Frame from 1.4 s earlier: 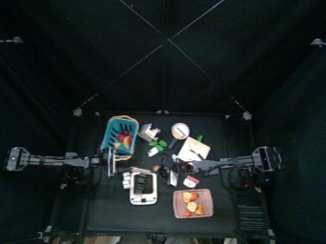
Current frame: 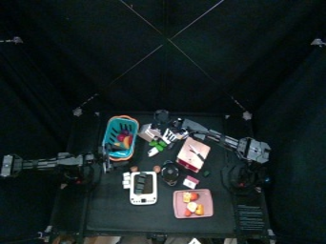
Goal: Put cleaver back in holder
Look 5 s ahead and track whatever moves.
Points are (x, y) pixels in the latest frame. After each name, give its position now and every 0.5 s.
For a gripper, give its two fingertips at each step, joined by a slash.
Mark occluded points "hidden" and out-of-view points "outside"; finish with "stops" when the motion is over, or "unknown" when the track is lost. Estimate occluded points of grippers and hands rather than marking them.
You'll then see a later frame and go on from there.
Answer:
toy cleaver: (180, 132) (180, 132) (180, 132) (179, 133) (179, 133) (178, 133) (177, 134) (175, 135) (171, 135) (166, 135) (161, 133)
right gripper: (178, 139)/(183, 130) (179, 139)/(184, 131) (180, 138)/(185, 132) (180, 137)/(183, 133) (180, 137)/(182, 134) (180, 137)/(181, 134) (179, 137)/(180, 135) (178, 138)/(179, 135) (174, 136)/(175, 134) (168, 134)/(170, 131) (164, 132)/(166, 129)

